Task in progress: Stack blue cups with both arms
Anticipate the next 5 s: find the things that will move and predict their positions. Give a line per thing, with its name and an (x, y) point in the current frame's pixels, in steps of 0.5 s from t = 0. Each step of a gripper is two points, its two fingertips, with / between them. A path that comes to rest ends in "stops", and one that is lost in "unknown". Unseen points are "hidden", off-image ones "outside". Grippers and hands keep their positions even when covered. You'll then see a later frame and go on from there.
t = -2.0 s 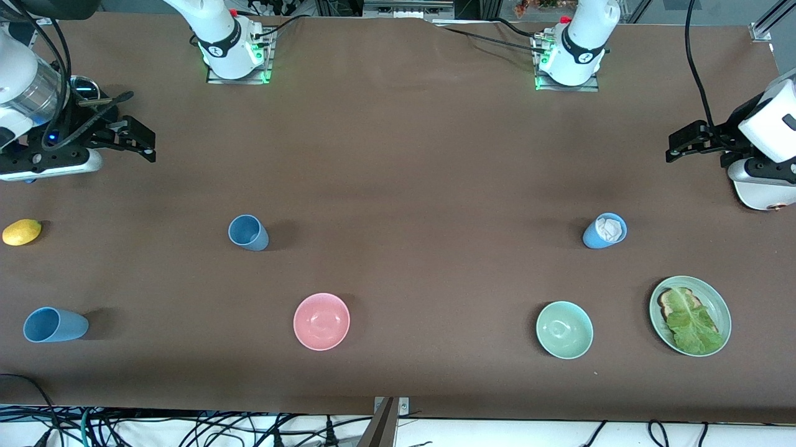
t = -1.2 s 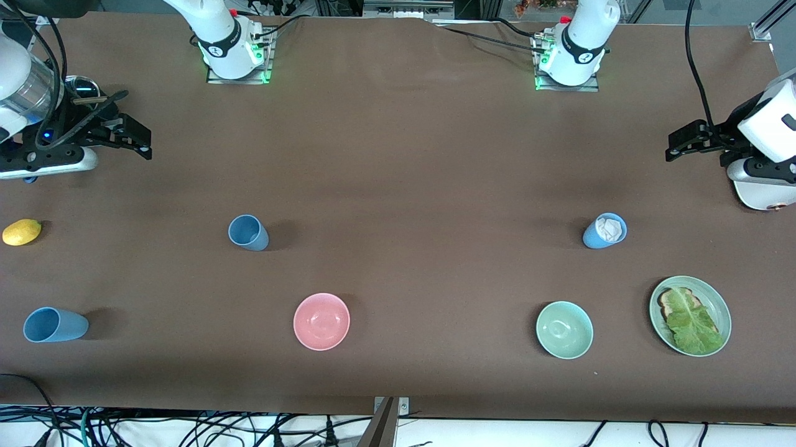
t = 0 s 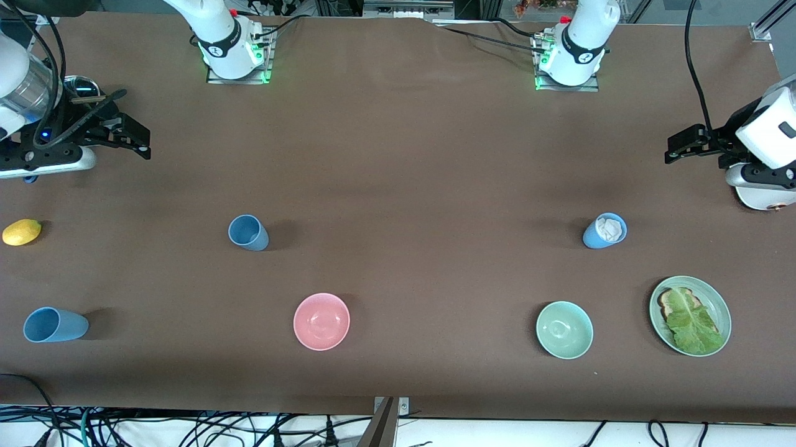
blue cup with white contents: (604, 231) (604, 231) (604, 231) (604, 231) (604, 231) (604, 231) (604, 231) (604, 230) (604, 230) (595, 227) (563, 216)
robot's left gripper: (668, 158)/(718, 162) (672, 159)/(722, 163) (701, 158)/(751, 161) (680, 211)/(723, 214) (645, 235)/(683, 239) (621, 233)/(656, 238) (617, 224)/(651, 231) (613, 223)/(644, 229) (618, 226)/(629, 228) (619, 229)/(621, 230) (581, 214)/(583, 214)

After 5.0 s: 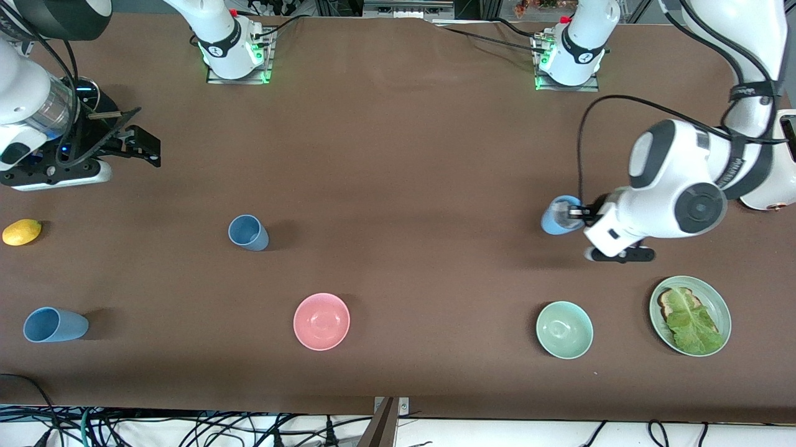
blue cup with white contents: (562, 216) (481, 197) (434, 200) (427, 211) stops
robot's left gripper: (580, 214)/(582, 214) (490, 186)/(492, 186) (446, 199)/(448, 198) (438, 206)/(439, 206) (433, 211)/(450, 207) (463, 218)/(499, 208) (569, 238)/(607, 232) (632, 245)/(673, 239) (650, 241)/(693, 235) (665, 235)/(709, 228) (678, 217)/(721, 206)
robot's right gripper: (107, 169)/(156, 163) (112, 171)/(161, 165) (114, 173)/(162, 166) (123, 180)/(171, 173) (138, 189)/(183, 181) (150, 198)/(194, 191) (172, 215)/(212, 208) (189, 229)/(225, 223) (198, 237)/(234, 231) (210, 236)/(240, 231) (242, 233)/(251, 232)

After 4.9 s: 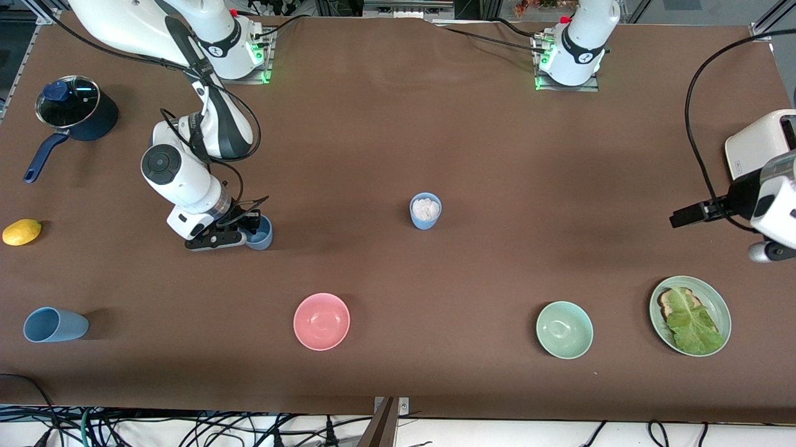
empty blue cup: (255, 232) (259, 231) (248, 230) (314, 207) (377, 196) (419, 197) (427, 199) stops
robot's left gripper: (674, 221)/(718, 211) (685, 186)/(731, 177) (680, 174)/(729, 168) (686, 175)/(733, 168) (685, 171)/(735, 170) stops
robot's right gripper: (240, 233)/(253, 231) (243, 235)/(245, 235) (230, 234)/(232, 234) (291, 209)/(293, 209) (360, 194)/(362, 195) (405, 191)/(407, 191) (408, 192)/(410, 193) (409, 191)/(411, 191) (409, 193)/(410, 194) (394, 199)/(412, 204) (316, 194)/(358, 199)

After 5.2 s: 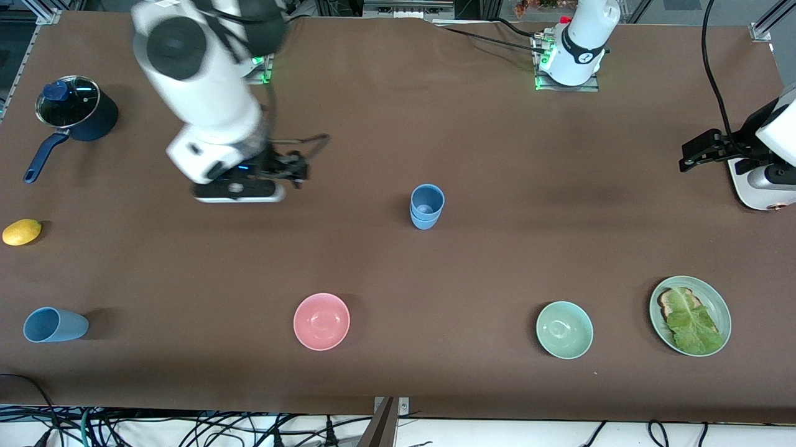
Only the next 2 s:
robot's right gripper: (250, 185)/(296, 185) (118, 153)/(169, 149) (81, 146)/(134, 140) stops

